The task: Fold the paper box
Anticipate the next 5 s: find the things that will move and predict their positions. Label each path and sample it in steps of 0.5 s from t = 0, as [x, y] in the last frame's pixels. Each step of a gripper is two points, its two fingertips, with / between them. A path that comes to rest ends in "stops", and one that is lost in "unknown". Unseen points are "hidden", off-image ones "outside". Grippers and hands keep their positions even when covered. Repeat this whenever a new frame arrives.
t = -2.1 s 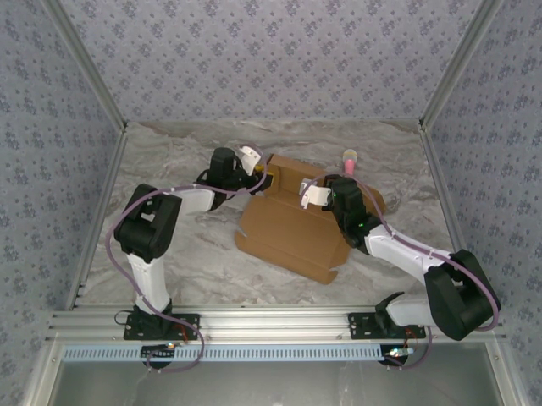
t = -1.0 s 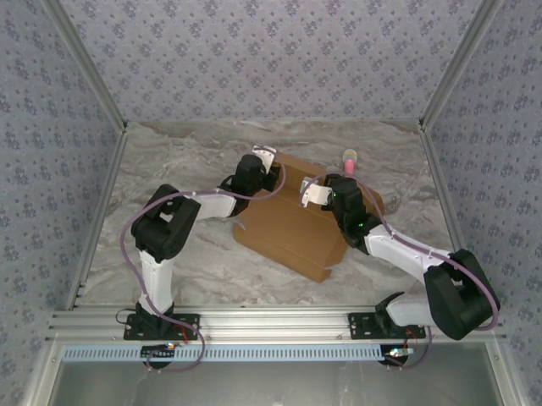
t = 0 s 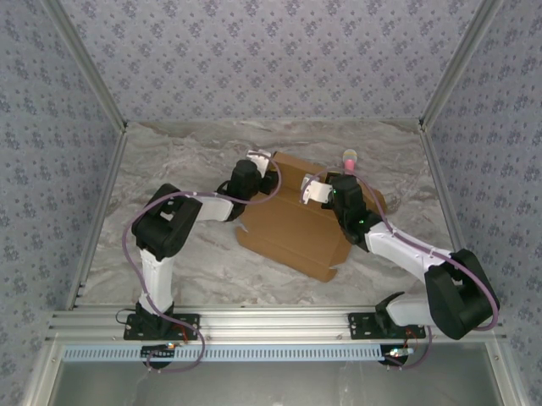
brown cardboard box: [304, 216] [304, 215] [303, 213] [302, 212] [303, 213] [303, 214] [302, 214] [299, 214] [296, 214] [290, 213] [290, 212]
robot's left gripper: [263, 166]/[275, 170] [262, 170]/[274, 174] [266, 167]/[275, 169] [267, 165]/[276, 165] [266, 165]/[279, 167] [263, 165]/[276, 169] [268, 160]/[276, 163] [270, 159]/[273, 160] [264, 162]/[265, 162] [250, 164]/[252, 165] [248, 165]/[249, 165]
robot's right gripper: [328, 176]/[329, 176] [329, 176]/[329, 175] [330, 175]/[330, 174] [329, 174]/[330, 174] [330, 175]/[330, 174] [329, 175]/[329, 174] [327, 174]/[328, 174] [325, 173]/[325, 173] [318, 185]/[328, 168] [323, 181]/[349, 166] [327, 172]/[352, 169]

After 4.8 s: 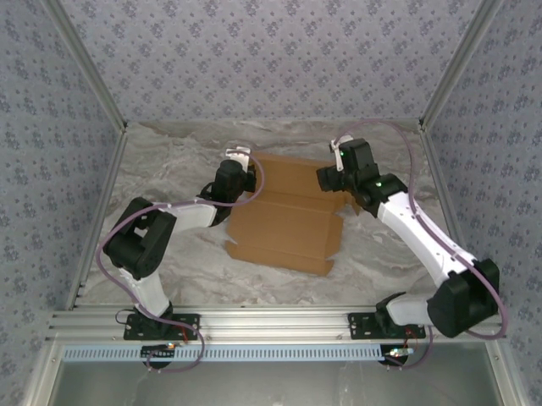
robot's left gripper: [248, 165]/[250, 165] [248, 165]/[249, 165] [248, 165]/[249, 165] [247, 165]/[248, 166] [246, 166]/[247, 166] [246, 166]/[247, 166] [246, 166]/[247, 166] [246, 166]/[247, 166] [238, 162]/[239, 162] stops
robot's right gripper: [325, 173]/[352, 166] [322, 171]/[345, 172] [315, 168]/[331, 172] [320, 176]/[338, 179] [329, 206]/[350, 208] [327, 201]/[345, 204] [319, 196]/[333, 198] [316, 199]/[329, 200] [334, 192]/[352, 189] [377, 182]/[394, 186] [350, 184]/[361, 185]

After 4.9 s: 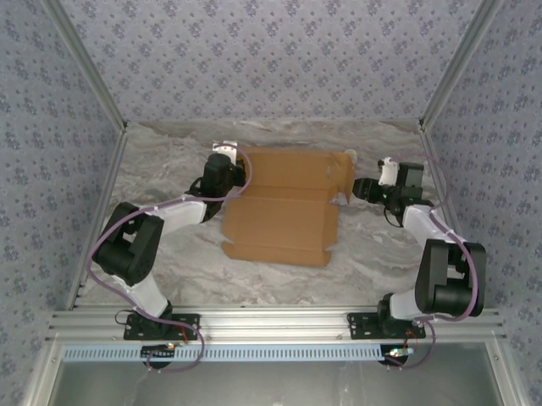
robot's left gripper: [237, 160]/[239, 160] [238, 160]/[239, 161] [238, 161]/[240, 161] [239, 161]/[240, 161] [240, 161]/[241, 161] [241, 164]/[242, 164] [243, 165]/[244, 165] [242, 166]/[243, 166] [242, 165]/[244, 165] [250, 159]/[251, 159] [255, 161]/[256, 162]
robot's right gripper: [354, 184]/[366, 186] [338, 183]/[349, 181] [333, 179]/[342, 176] [327, 176]/[337, 172] [326, 170]/[333, 167] [330, 169]/[334, 169] [333, 171]/[337, 171] [327, 173]/[337, 174] [313, 180]/[338, 178] [328, 164]/[357, 160] [328, 163]/[349, 162]

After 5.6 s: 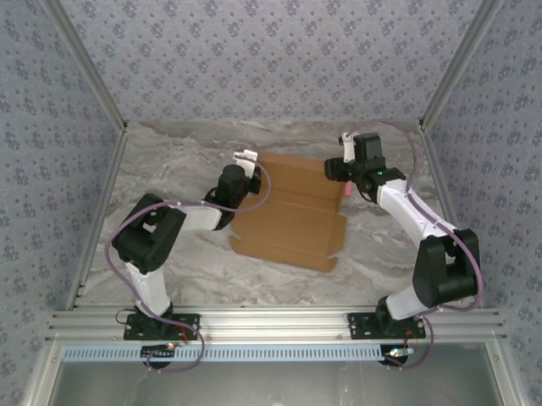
robot's left gripper: [254, 163]/[256, 164] [252, 164]/[259, 166] [247, 164]/[262, 169] [238, 158]/[255, 164] [234, 151]/[249, 152] [239, 158]/[249, 159] [244, 159]/[251, 159] [247, 160]/[252, 159] [246, 161]/[253, 159] [238, 164]/[252, 164] [243, 178]/[254, 181]

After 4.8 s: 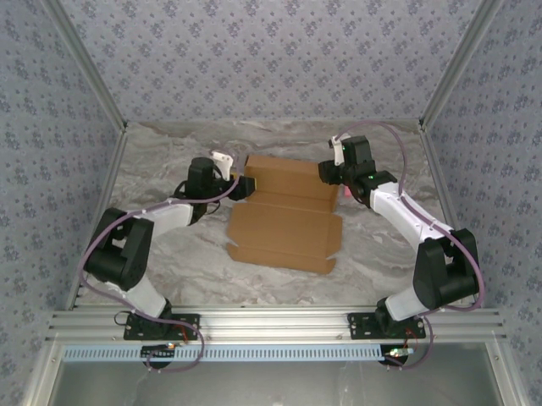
brown cardboard box: [285, 215] [285, 215] [284, 214] [275, 220] [266, 225] [260, 229] [259, 227] [267, 216] [275, 210] [274, 210] [278, 205]
robot's left gripper: [242, 177]/[254, 180] [246, 177]/[254, 180] [247, 174]/[249, 175] [247, 173]/[247, 173] [239, 164]/[240, 164] [238, 180]/[238, 180] [243, 183]/[244, 183] [246, 182]/[249, 184] [251, 171]/[262, 179] [247, 134]/[261, 142] [205, 136]/[223, 140]
robot's right gripper: [323, 167]/[338, 165] [323, 167]/[338, 164] [322, 167]/[337, 164] [315, 158]/[334, 153] [324, 153]/[346, 149] [334, 163]/[356, 161] [342, 169]/[364, 168] [343, 175]/[365, 174] [327, 188]/[348, 186] [298, 194]/[315, 189] [304, 184]/[316, 182]

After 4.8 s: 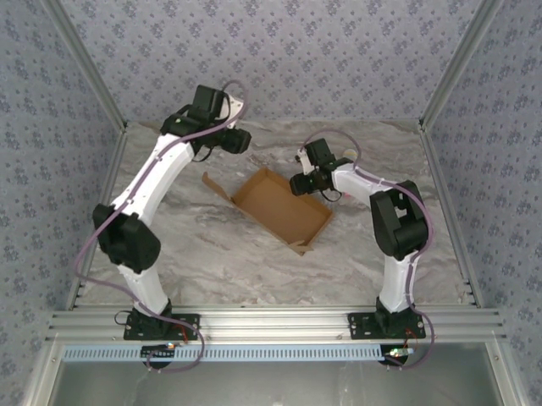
brown cardboard box: [274, 210] [284, 197] [287, 186] [259, 180] [251, 178] stops
pink toy microphone: [349, 172] [349, 172] [349, 172] [349, 172] [349, 172] [349, 172] [349, 172] [349, 172] [346, 171] [311, 175] [270, 180]
robot's left gripper: [229, 133]/[245, 140] [174, 144]/[193, 142] [188, 164]/[204, 159] [180, 171]/[196, 164] [157, 173]/[175, 163] [191, 142]/[212, 142] [220, 146]/[240, 151] [231, 149]/[250, 155] [236, 153]/[255, 159] [230, 151]/[250, 157] [221, 148]/[242, 154]
robot's right gripper: [296, 187]/[309, 184] [323, 185]/[335, 186] [317, 204]/[333, 207] [277, 218]/[293, 216] [304, 193]/[323, 192] [343, 172]/[360, 174] [344, 170]/[358, 172] [344, 173]/[355, 175] [346, 174]/[353, 175] [299, 170]/[305, 171] [260, 187]/[267, 189]

